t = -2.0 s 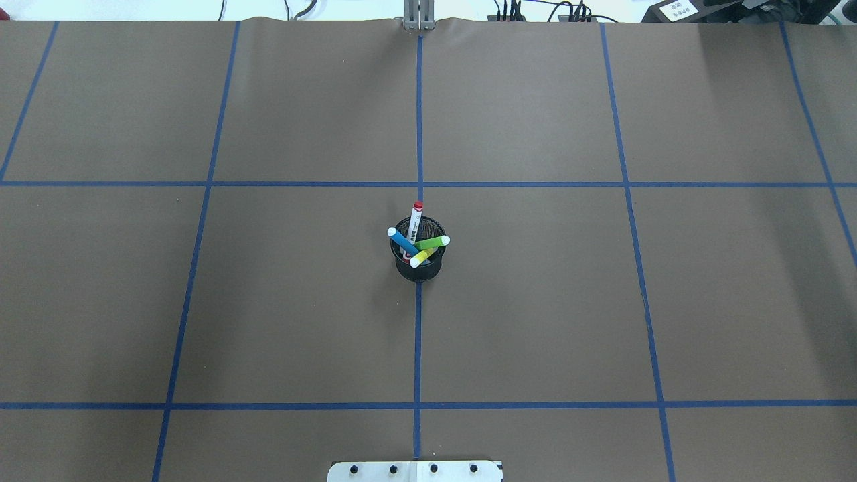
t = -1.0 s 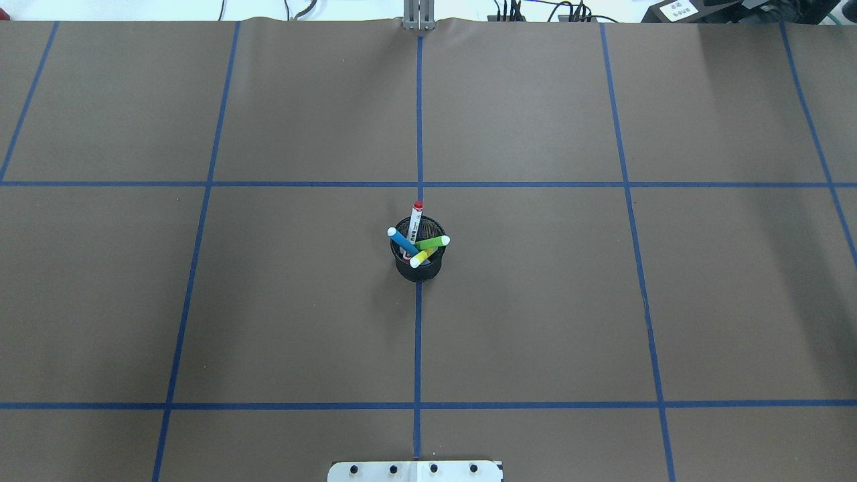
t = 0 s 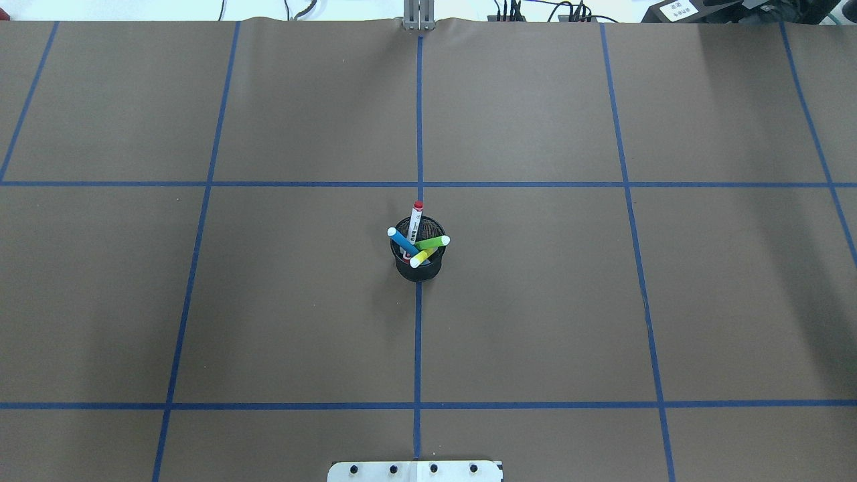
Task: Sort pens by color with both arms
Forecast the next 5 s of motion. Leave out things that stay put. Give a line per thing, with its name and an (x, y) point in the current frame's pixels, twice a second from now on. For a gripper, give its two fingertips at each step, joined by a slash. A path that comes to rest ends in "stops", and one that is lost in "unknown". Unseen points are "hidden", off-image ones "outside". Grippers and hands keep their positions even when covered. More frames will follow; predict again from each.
robot's left gripper: outside outside outside outside/(45, 95) (92, 91)/(147, 93) (194, 129)/(249, 127) (270, 174)/(326, 167) (307, 214)/(361, 209) (336, 225)/(382, 223) (363, 220)/(396, 219) (372, 219)/(404, 218)
robot's right gripper: outside outside (789, 104)/(832, 88) (705, 96)/(748, 80) (639, 98)/(688, 86) (602, 110)/(653, 105) (576, 125)/(628, 127) (572, 141)/(624, 141) (568, 148)/(620, 146) stops

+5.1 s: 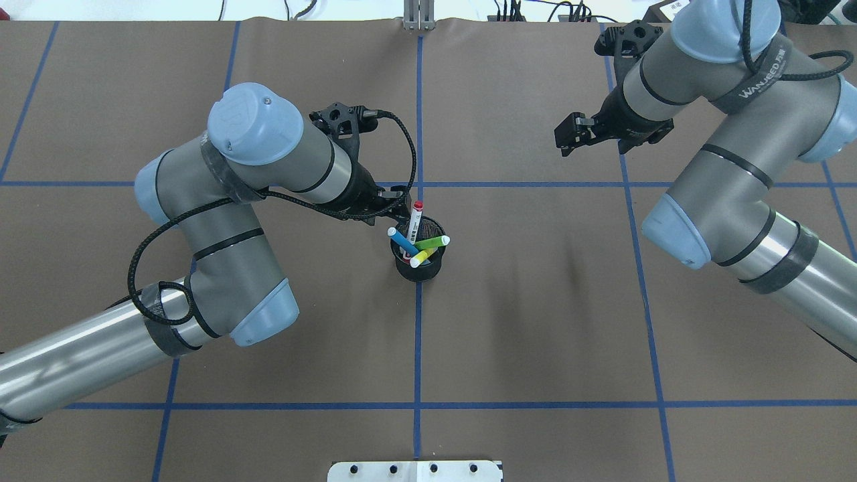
blue marker pen: (407, 245) (407, 245) (407, 245) (410, 247) (420, 250) (423, 237) (413, 197) (426, 144) (439, 92) hidden hidden
yellow marker pen: (423, 256) (423, 256) (423, 256) (426, 256) (437, 257) (444, 250) (441, 241) (437, 250) (432, 260) hidden hidden
robot's left gripper: (374, 219)/(405, 218) (381, 224)/(406, 223) (386, 228)/(405, 227) (392, 228)/(403, 227) (401, 231)/(410, 231) (401, 217)/(410, 217) (386, 171)/(395, 170) (378, 112)/(388, 110) (399, 67)/(408, 62) (453, 66)/(461, 61) (467, 98)/(475, 93)
robot's right gripper: (565, 151)/(617, 149) (563, 154)/(616, 151) (563, 155)/(615, 152) (562, 155)/(615, 152) (562, 155)/(615, 151) (563, 154)/(616, 151) (566, 151)/(618, 148) (589, 132)/(641, 125) (638, 109)/(691, 97) (674, 97)/(726, 83) (677, 96)/(729, 82)

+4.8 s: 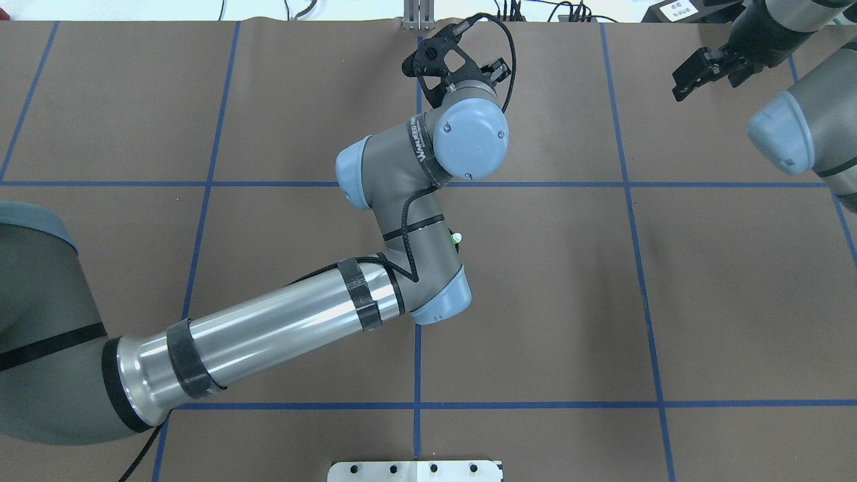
robot's left gripper: (464, 82)/(471, 76) (473, 102)/(476, 100) (465, 99)/(473, 93) (474, 87)/(493, 77) (461, 104)/(512, 85) (409, 117)/(466, 110) (311, 114)/(370, 117) (219, 119)/(276, 129) (144, 111)/(198, 130) (111, 100)/(164, 121) (112, 102)/(165, 122)
robot's right gripper: (677, 96)/(729, 82) (677, 96)/(729, 83) (675, 98)/(726, 84) (671, 103)/(721, 89) (667, 104)/(718, 90) (659, 101)/(710, 88) (612, 97)/(665, 92) (538, 112)/(594, 115) (457, 140)/(515, 145) (407, 183)/(462, 183) (412, 210)/(446, 208)

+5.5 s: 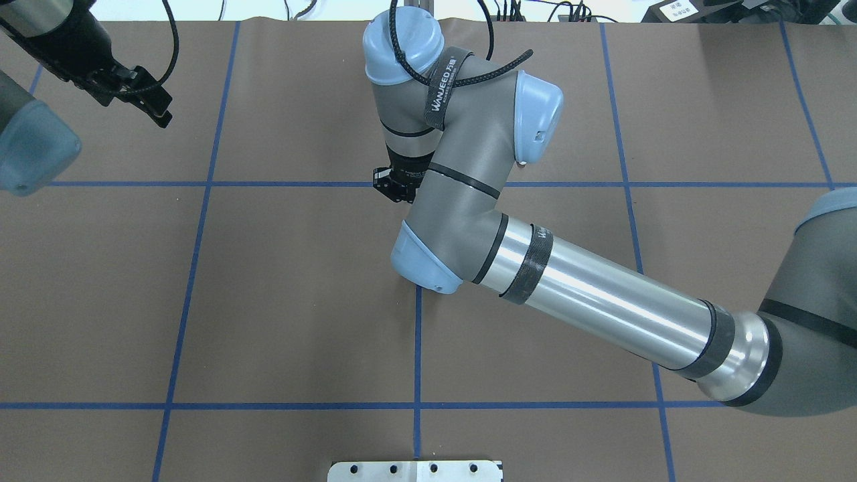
white marker with red cap: hidden hidden hidden hidden hidden (432, 169) (450, 114) hidden hidden hidden hidden
robot's right gripper: (417, 208)/(435, 207) (415, 210)/(435, 208) (418, 212)/(434, 211) (419, 214)/(430, 214) (419, 186)/(430, 185) (433, 135)/(445, 135) (452, 79)/(464, 78) (461, 41)/(472, 42) (475, 41)/(486, 42) (476, 61)/(485, 64) (486, 92)/(496, 95)

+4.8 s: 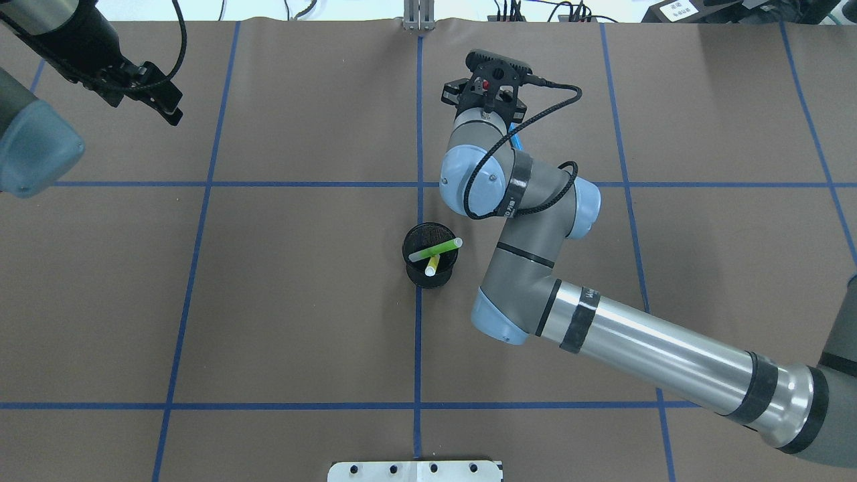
robot's left gripper: (122, 103)/(177, 120) (123, 103)/(178, 120) (123, 103)/(178, 120) (130, 103)/(186, 116) (177, 123)/(234, 128) (235, 146)/(292, 148) (298, 151)/(355, 154) (354, 160)/(412, 165) (419, 194)/(475, 201) (433, 221)/(485, 230) (433, 224)/(483, 234)
robot's right gripper: (483, 78)/(492, 81) (487, 104)/(499, 106) (473, 106)/(503, 111) (464, 97)/(500, 102) (483, 89)/(532, 99) (527, 87)/(579, 91) (573, 68)/(625, 71) (616, 45)/(666, 50) (635, 38)/(684, 43) stops

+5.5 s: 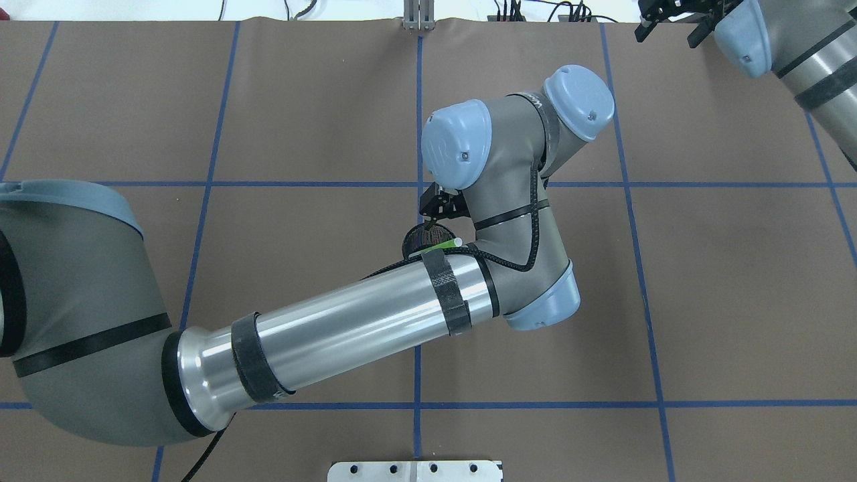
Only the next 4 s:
robot's left gripper: (427, 224)/(475, 236) (432, 230)/(471, 240) (432, 233)/(467, 241) (433, 235)/(463, 242) (441, 237)/(458, 241) (449, 240)/(459, 242) (452, 239)/(462, 241) (454, 222)/(463, 224) (451, 190)/(461, 192)

